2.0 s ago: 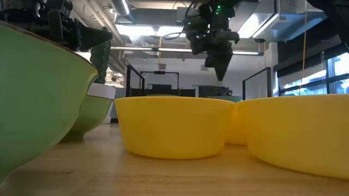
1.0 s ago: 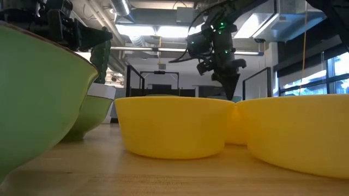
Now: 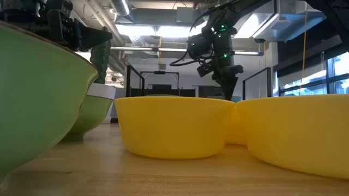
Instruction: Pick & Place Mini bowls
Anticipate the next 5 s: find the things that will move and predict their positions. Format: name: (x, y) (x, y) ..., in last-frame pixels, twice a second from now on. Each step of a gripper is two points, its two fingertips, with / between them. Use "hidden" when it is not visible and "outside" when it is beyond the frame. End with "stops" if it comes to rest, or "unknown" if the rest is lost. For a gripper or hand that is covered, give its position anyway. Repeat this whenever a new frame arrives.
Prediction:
robot's left gripper: (113, 35)/(113, 35) (113, 35)/(113, 35) (113, 35)/(113, 35) (113, 37)/(113, 37) (110, 18)/(110, 18) (113, 28)/(113, 28) (113, 28)/(113, 28) (114, 30)/(114, 30) stops
robot's right gripper: (227, 100)/(227, 100) (226, 100)/(226, 100) (222, 73)/(221, 73) outside outside outside outside outside (300, 0)/(300, 0) (296, 6)/(296, 6) (297, 6)/(296, 7)

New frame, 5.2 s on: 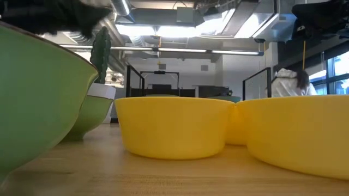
robot's left gripper: (112, 4)/(112, 4) outside outside (110, 6)/outside (136, 23)/(136, 18) (174, 67)/(174, 64) (172, 93)/(173, 92) (169, 97)/(169, 97) (165, 109)/(165, 109) (167, 109)/(168, 110) (163, 105)/(164, 107)
robot's right gripper: (297, 6)/(295, 7) (297, 8)/(295, 9) (297, 8)/(295, 9) (296, 11)/(295, 11) (296, 11)/(295, 11) (296, 13)/(295, 14) stops

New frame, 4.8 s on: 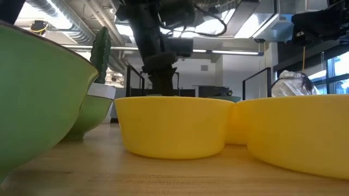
small yellow bowl: hidden hidden hidden hidden hidden (198, 88) (197, 95) (196, 98) (194, 102) stops
robot's left gripper: (170, 103)/(171, 104) (163, 107)/(164, 109) (162, 115)/(162, 117) (178, 94)/(178, 94) (200, 50)/(200, 50) (190, 84)/(190, 84) (188, 91)/(188, 91) (188, 93)/(188, 94) (184, 93)/(187, 94) (172, 35)/(173, 35) outside

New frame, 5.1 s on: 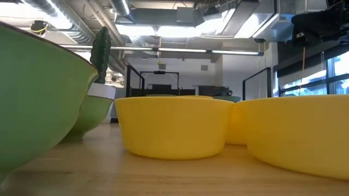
robot's left gripper: outside (108, 12)/(108, 12) (108, 27)/(108, 27) (96, 19)/(95, 19) (98, 33)/(98, 32) (97, 30)/(97, 30) outside outside outside (99, 8)/(99, 7) (100, 12)/(100, 12)
robot's right gripper: (296, 17)/(295, 18) (293, 20)/(292, 20) (293, 20)/(292, 20) (293, 22)/(292, 23) (293, 22)/(292, 23) (297, 18)/(296, 19) (310, 7)/(308, 7) (306, 7)/(306, 7) outside (269, 35)/(268, 36) (299, 65)/(283, 74)

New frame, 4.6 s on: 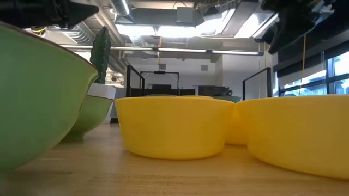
small teal-green bowl: hidden hidden hidden hidden hidden (298, 102) (256, 57) (226, 41) (223, 63) (219, 86) (221, 91)
robot's right gripper: (271, 43)/(270, 45) (301, 70)/(283, 79) (312, 96)/(291, 102) (313, 112)/(292, 116) (310, 118)/(295, 120) (299, 117)/(296, 118) (243, 44)/(243, 45) (224, 28)/(224, 28) (221, 63)/(221, 63) (223, 86)/(223, 86) (226, 88)/(227, 88)

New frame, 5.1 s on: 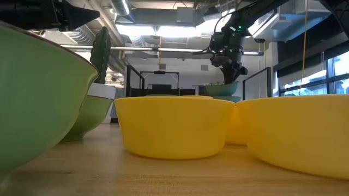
small teal-green bowl: (221, 91) (222, 91) (222, 91) (222, 94) (223, 98) (223, 100) stops
robot's right gripper: (227, 88)/(227, 88) (227, 88)/(227, 88) (227, 88)/(227, 88) (228, 89)/(228, 89) (226, 95)/(226, 95) (229, 95)/(231, 95) (222, 87)/(224, 87) (222, 87)/(222, 87) (222, 90)/(222, 90) (222, 93)/(222, 93) (222, 93)/(222, 93)

